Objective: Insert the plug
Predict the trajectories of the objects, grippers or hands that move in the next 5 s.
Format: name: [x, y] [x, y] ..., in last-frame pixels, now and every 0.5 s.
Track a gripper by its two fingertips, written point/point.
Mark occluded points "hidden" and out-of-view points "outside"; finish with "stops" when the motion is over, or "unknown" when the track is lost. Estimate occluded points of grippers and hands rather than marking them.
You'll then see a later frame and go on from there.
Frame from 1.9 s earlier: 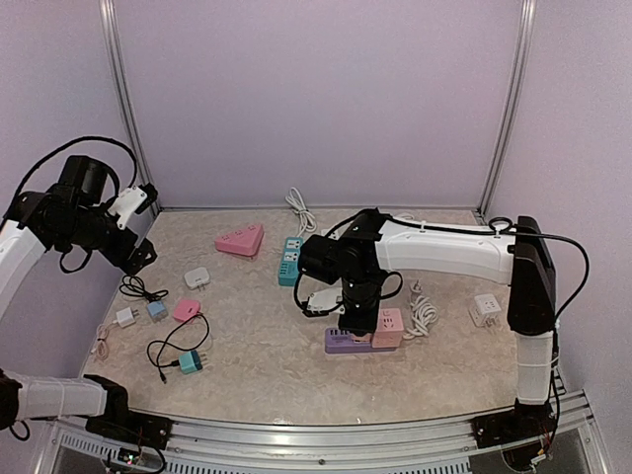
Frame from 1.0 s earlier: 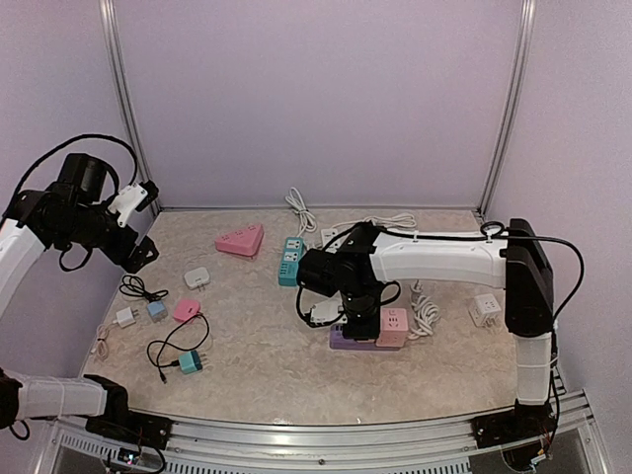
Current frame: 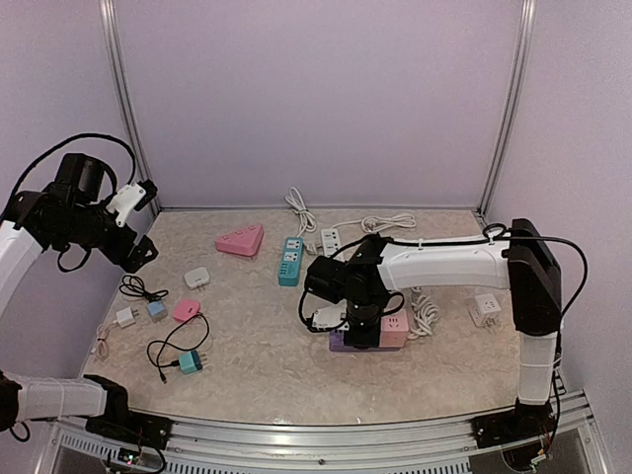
robot's right gripper: [361, 348]/[363, 332] [341, 336]/[345, 314] [361, 318]/[362, 318] [361, 319]/[361, 319] [377, 337]/[377, 337] [348, 315]/[355, 302] [356, 333]/[360, 313] [362, 324]/[364, 314] [366, 324]/[366, 321] [368, 331]/[368, 330] [370, 331]/[370, 330]

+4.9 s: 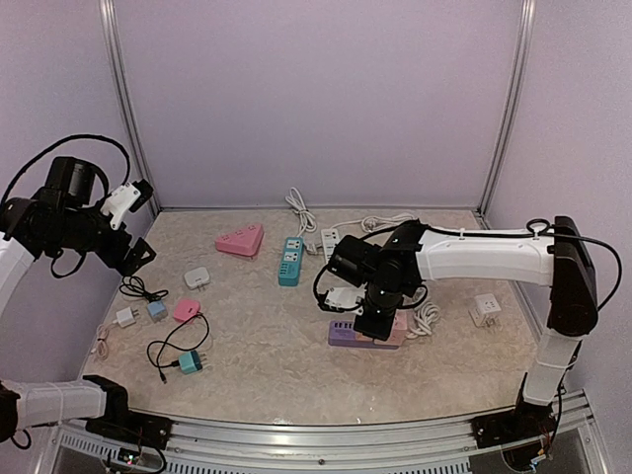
purple power strip: [363, 335] [363, 335] [363, 335] [363, 335] [366, 332] [371, 325] [376, 319] [395, 302] [416, 285] [423, 279] [423, 279]
small pink plug adapter: [365, 331] [365, 331] [365, 330] [365, 330] [368, 327] [373, 320] [378, 314] [398, 297] [420, 278] [427, 273] [427, 273]
large pink cube socket: [390, 325] [390, 325] [390, 325] [390, 325] [392, 322] [396, 316] [400, 310] [420, 293] [441, 275] [447, 270] [447, 270]
robot's right gripper: [370, 331]/[370, 330] [370, 333]/[371, 332] [358, 332]/[362, 322] [335, 325]/[351, 290] [321, 345]/[337, 309] [342, 338]/[354, 315] [355, 330]/[357, 311] [396, 300]/[394, 283] [417, 294]/[413, 266] [348, 231]/[369, 206] [323, 255]/[357, 251]

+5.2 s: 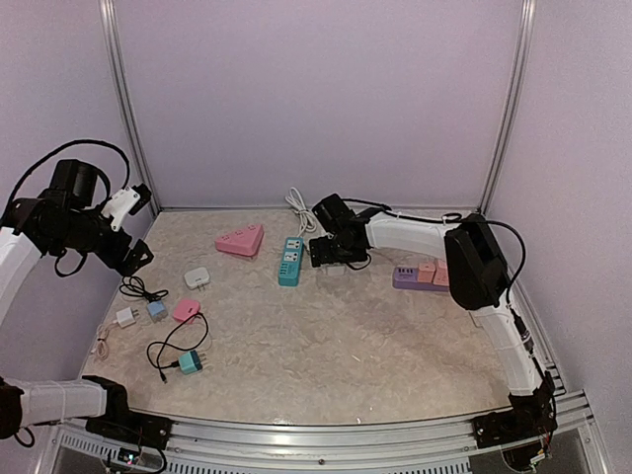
white power strip: [333, 251] [333, 251] [331, 247] [319, 227] [326, 315] [333, 352] stops
white cube plug adapter: [485, 310] [485, 310] [485, 310] [485, 310] [485, 310] [485, 310] [485, 310] [485, 310] [485, 311] [484, 292] [457, 239]
teal power strip: [290, 261] [290, 261] [289, 261] [283, 263] [279, 264] stops
robot's left gripper: [122, 233]/[151, 258] [122, 232]/[151, 257] [121, 232]/[150, 257] [117, 230]/[147, 255] [117, 230]/[147, 255] [117, 231]/[147, 256] [118, 235]/[148, 259] [117, 234]/[147, 259] [116, 233]/[146, 259] [116, 233]/[146, 259] [120, 212]/[149, 240]
robot's right gripper: [319, 257]/[352, 254] [331, 266]/[358, 262] [338, 264]/[353, 260] [332, 241]/[345, 229] [349, 363]/[350, 344] [359, 370]/[359, 339] [372, 272]/[403, 244] [471, 296]/[509, 294] [468, 306]/[500, 306] [476, 307]/[496, 308] [445, 214]/[470, 219]

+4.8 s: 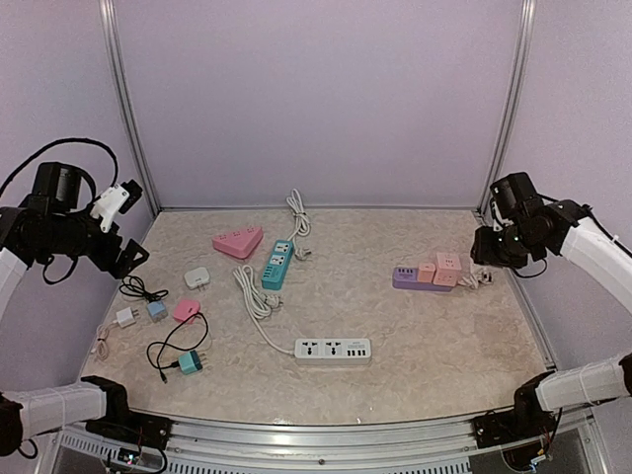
white cube plug adapter: [484, 252] [405, 214] [326, 176] [247, 138] [230, 138] [227, 145] [212, 185] [201, 228] [208, 235] [216, 234] [274, 244]
robot's left gripper: [118, 229]/[147, 256] [151, 151]/[180, 183] [198, 122]/[229, 161] [214, 118]/[244, 163] [220, 119]/[249, 161] [227, 128]/[247, 154] [210, 177]/[214, 212] [208, 219]/[194, 261] [220, 225]/[204, 267] [215, 225]/[202, 265] [203, 197]/[207, 256]
robot's right gripper: [473, 253]/[496, 257] [329, 165]/[356, 171] [266, 122]/[284, 141] [242, 122]/[252, 144] [232, 123]/[236, 148] [234, 120]/[236, 145] [257, 155]/[288, 145] [213, 266]/[231, 199] [215, 262]/[225, 216] [211, 259]/[220, 221] [274, 243]/[299, 232]

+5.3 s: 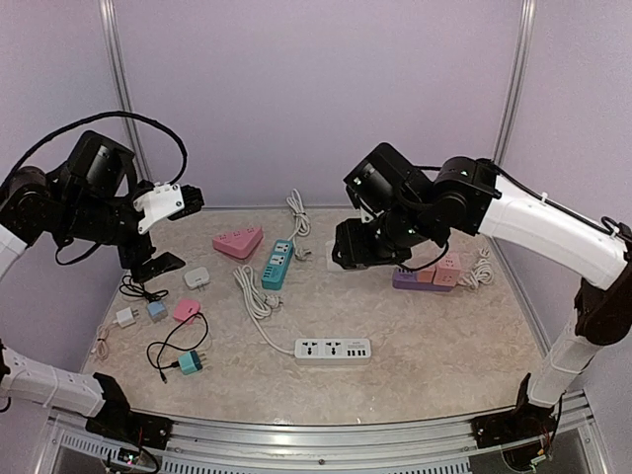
white cube plug adapter: [343, 256] [351, 312] [333, 321] [332, 331] [341, 336] stops
robot's left gripper: [169, 213]/[183, 264] [152, 260]/[169, 304] [153, 265]/[170, 309] [154, 268]/[170, 311] [154, 267]/[171, 310] [155, 267]/[172, 310] [155, 267]/[172, 310] [155, 267]/[172, 310] [156, 267]/[172, 310] [156, 267]/[172, 310] [170, 267]/[183, 312]
robot's right gripper: [335, 257]/[363, 255] [337, 322]/[364, 317] [316, 331]/[343, 326] [315, 331]/[342, 326] [327, 336]/[354, 331] [329, 343]/[357, 337] [326, 340]/[353, 335] stops

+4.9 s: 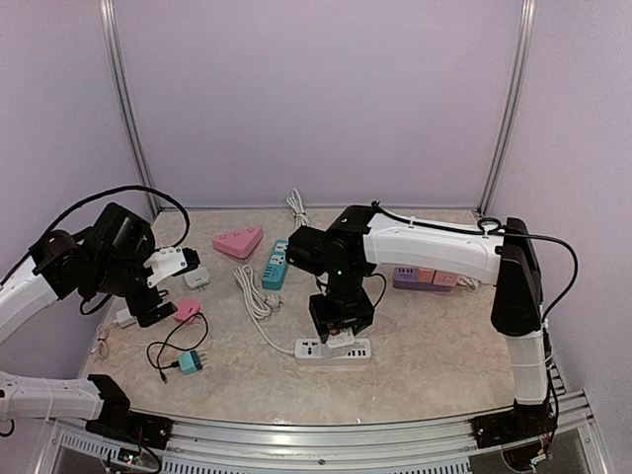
white power strip: [333, 352] [333, 352] [334, 351] [338, 350] [347, 350] stops
white cube plug adapter: [338, 338] [338, 338] [339, 337] [342, 336] [350, 337] stops
robot's left gripper: [159, 267]/[175, 310] [222, 283]/[222, 309] [245, 245]/[253, 266] [243, 272]/[246, 292] [242, 266]/[248, 301] [230, 251]/[240, 286] [212, 239]/[225, 274] [208, 239]/[221, 275] [192, 237]/[208, 271] [165, 255]/[184, 286] [152, 275]/[171, 301]
robot's right gripper: [325, 340]/[352, 335] [326, 339]/[353, 335] [327, 339]/[354, 335] [330, 338]/[357, 334] [339, 340]/[365, 335] [339, 342]/[365, 336] [339, 342]/[365, 336] [325, 339]/[365, 330] [338, 295]/[359, 290] [348, 317]/[348, 317] [348, 319]/[348, 319]

